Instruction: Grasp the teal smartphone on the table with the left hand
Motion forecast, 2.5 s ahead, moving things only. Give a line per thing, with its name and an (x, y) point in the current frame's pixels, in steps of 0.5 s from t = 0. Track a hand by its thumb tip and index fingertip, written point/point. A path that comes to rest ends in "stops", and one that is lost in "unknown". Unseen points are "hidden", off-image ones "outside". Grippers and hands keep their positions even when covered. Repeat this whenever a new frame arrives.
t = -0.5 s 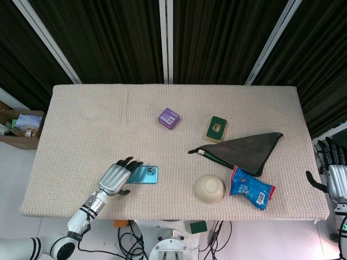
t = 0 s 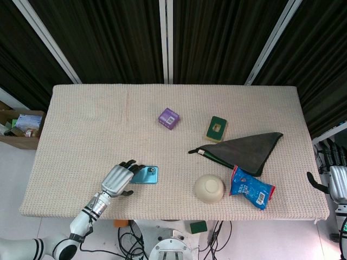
teal smartphone: (138, 174) (138, 174) (139, 174) (138, 171) (133, 166) (134, 166)
left robot hand: (133, 192)/(145, 166) (133, 187)/(144, 164) (134, 182)/(143, 164) (135, 173)/(142, 166) (131, 166)/(142, 157) (125, 148)/(132, 126)

